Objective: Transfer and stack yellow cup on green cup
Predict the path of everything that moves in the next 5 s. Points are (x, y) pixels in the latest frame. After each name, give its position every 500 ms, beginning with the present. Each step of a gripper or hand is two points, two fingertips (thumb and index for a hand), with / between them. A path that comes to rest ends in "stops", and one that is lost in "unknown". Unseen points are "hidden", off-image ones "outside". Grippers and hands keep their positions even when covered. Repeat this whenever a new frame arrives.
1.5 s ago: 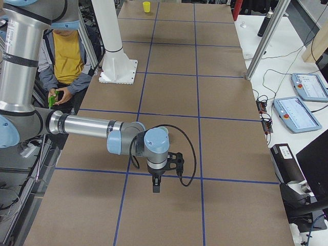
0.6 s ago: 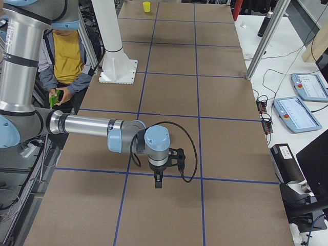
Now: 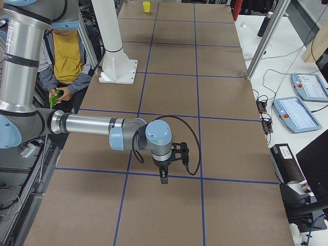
robot's left gripper: outside outside outside outside outside outside outside outside (147, 0)/outside (146, 4)/(153, 3) (147, 6)/(153, 5)
robot's right gripper: (164, 162)/(166, 180) (163, 164)/(164, 183) (161, 166)/(162, 185) (160, 168)/(160, 187) stops

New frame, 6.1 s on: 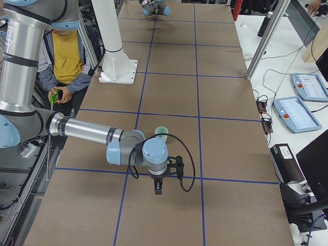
hand on the right: (55, 88)/(56, 101) (55, 88)/(58, 97) (55, 88)/(59, 95) (55, 88)/(58, 97) (55, 88)/(58, 99) (56, 88)/(59, 96) (56, 88)/(59, 97) (55, 88)/(58, 98) stops
robot's left gripper: (142, 9)/(148, 8) (141, 7)/(147, 6) (140, 5)/(146, 4) (139, 5)/(145, 3) (139, 4)/(144, 2) (139, 3)/(143, 2) outside outside outside outside outside
robot's right gripper: (159, 170)/(159, 189) (159, 170)/(160, 189) (160, 170)/(160, 189) (160, 170)/(160, 189) (160, 170)/(160, 189) (160, 170)/(161, 188) (161, 169)/(162, 188) (163, 168)/(164, 187) (165, 167)/(167, 185) (173, 162)/(175, 180) (180, 152)/(183, 171)

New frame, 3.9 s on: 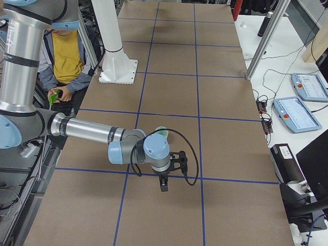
yellow cup: hidden hidden hidden hidden (215, 6) (205, 17) (193, 29) (186, 36) hidden hidden hidden
robot's left gripper: outside outside outside outside outside/(218, 5) (212, 20)/(209, 24) (200, 34)/(194, 37) (190, 40)/(182, 41) (190, 41)/(182, 42) stops
robot's right gripper: (164, 167)/(166, 186) (171, 163)/(173, 182) (179, 155)/(181, 173) (183, 146)/(187, 164) (191, 135)/(198, 151) (197, 120)/(207, 134) (205, 93)/(217, 104) (202, 65)/(213, 75) (191, 49)/(196, 62) (184, 37)/(185, 50) (186, 34)/(186, 47)

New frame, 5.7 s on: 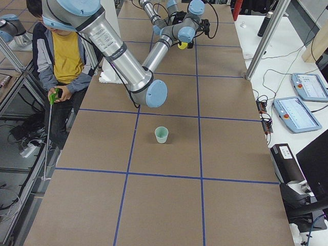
yellow cup: (182, 44) (182, 44) (181, 44) (181, 44) (181, 44) (180, 44) (180, 44) (180, 44) (180, 44) (182, 46) (188, 49)
robot's right gripper: (187, 36)/(189, 48) (183, 37)/(186, 48) (182, 40)/(185, 51) (182, 42)/(184, 51) (182, 43)/(183, 50) (182, 43)/(184, 48) (182, 43)/(183, 48) (182, 44)/(183, 46) (183, 45)/(183, 46) (185, 47)/(186, 48) (190, 50)/(190, 51)

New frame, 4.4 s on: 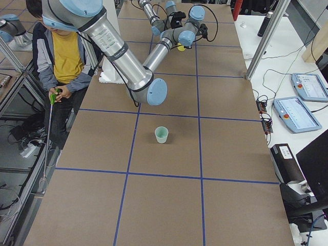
yellow cup: (181, 45) (187, 48) (193, 51) (201, 59) (211, 71) (211, 84) (201, 96) (188, 107) (175, 117) (167, 124) (165, 125)
robot's left gripper: (188, 42)/(176, 44) (188, 42)/(176, 44) (188, 42)/(176, 44) (190, 41)/(179, 43) (203, 34)/(194, 37) (210, 12)/(204, 17) outside/(202, 3) outside outside stops
robot's right gripper: (185, 47)/(185, 47) (189, 49)/(189, 50) (195, 53)/(196, 53) (204, 59)/(204, 59) (215, 74)/(215, 75) (214, 86)/(215, 87) (207, 100)/(207, 101) (198, 112)/(198, 112) (176, 120)/(176, 121) (168, 127)/(169, 128) (165, 128)/(166, 128)

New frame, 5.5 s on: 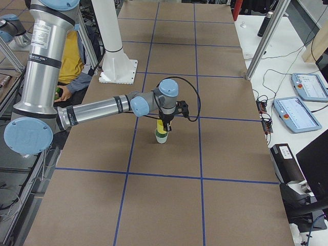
hand on the right: (57, 87)/(55, 101) (57, 87)/(55, 101) (57, 87)/(55, 101) (57, 87)/(55, 101) (56, 87)/(56, 101) (56, 88)/(56, 101) (56, 88)/(56, 101) (55, 88)/(56, 100) (56, 88)/(59, 95) stops
robot's right gripper: (165, 129)/(165, 130) (165, 131)/(165, 131) (165, 129)/(165, 131) (164, 123)/(168, 135) (175, 134)/(177, 149) (183, 143)/(185, 160) (173, 158)/(173, 176) (173, 168)/(174, 186) (172, 169)/(173, 188) stops

